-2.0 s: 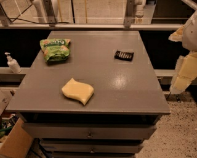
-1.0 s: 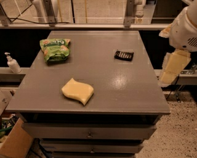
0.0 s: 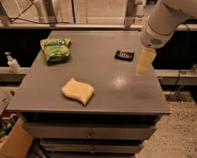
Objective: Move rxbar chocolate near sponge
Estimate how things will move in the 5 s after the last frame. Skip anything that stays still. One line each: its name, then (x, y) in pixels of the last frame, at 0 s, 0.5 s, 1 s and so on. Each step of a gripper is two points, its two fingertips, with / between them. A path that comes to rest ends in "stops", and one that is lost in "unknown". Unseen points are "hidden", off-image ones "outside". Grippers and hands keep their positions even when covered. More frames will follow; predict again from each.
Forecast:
black chocolate rxbar: (124, 56) (124, 56) (124, 56) (124, 56) (124, 56) (124, 56) (124, 56) (126, 55) (129, 55) (133, 56) (139, 61)
robot gripper with yellow fingers: (140, 34)/(139, 75) (138, 34)/(135, 69) (137, 35)/(134, 65) (133, 39)/(130, 63) (131, 44)/(128, 64) (130, 46)/(128, 64) (130, 49)/(127, 64) (130, 53)/(130, 58) (132, 53)/(133, 56) (136, 52)/(137, 56) (142, 56)/(144, 59)

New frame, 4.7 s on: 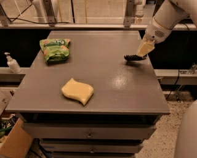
black chocolate rxbar: (135, 57) (140, 63) (141, 66) (139, 67) (133, 73) (123, 85) (115, 92) (109, 96) (106, 98) (104, 100) (102, 98)
robot gripper with yellow fingers: (138, 53)/(139, 56) (144, 57)/(146, 61) (145, 60)/(147, 64) (143, 61)/(146, 65) (138, 67)/(141, 71) (128, 79)/(131, 84) (120, 88)/(123, 93) (114, 95)/(116, 99) (110, 98)/(112, 102) (107, 99)/(110, 104) (105, 95)/(110, 110)

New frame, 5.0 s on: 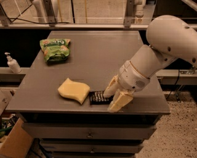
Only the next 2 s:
black chocolate rxbar: (102, 98) (102, 94) stops
robot gripper with yellow fingers: (105, 95)/(110, 110) (106, 82)/(119, 118) (115, 74)/(131, 116) (129, 68)/(144, 109) (144, 60)/(159, 99)

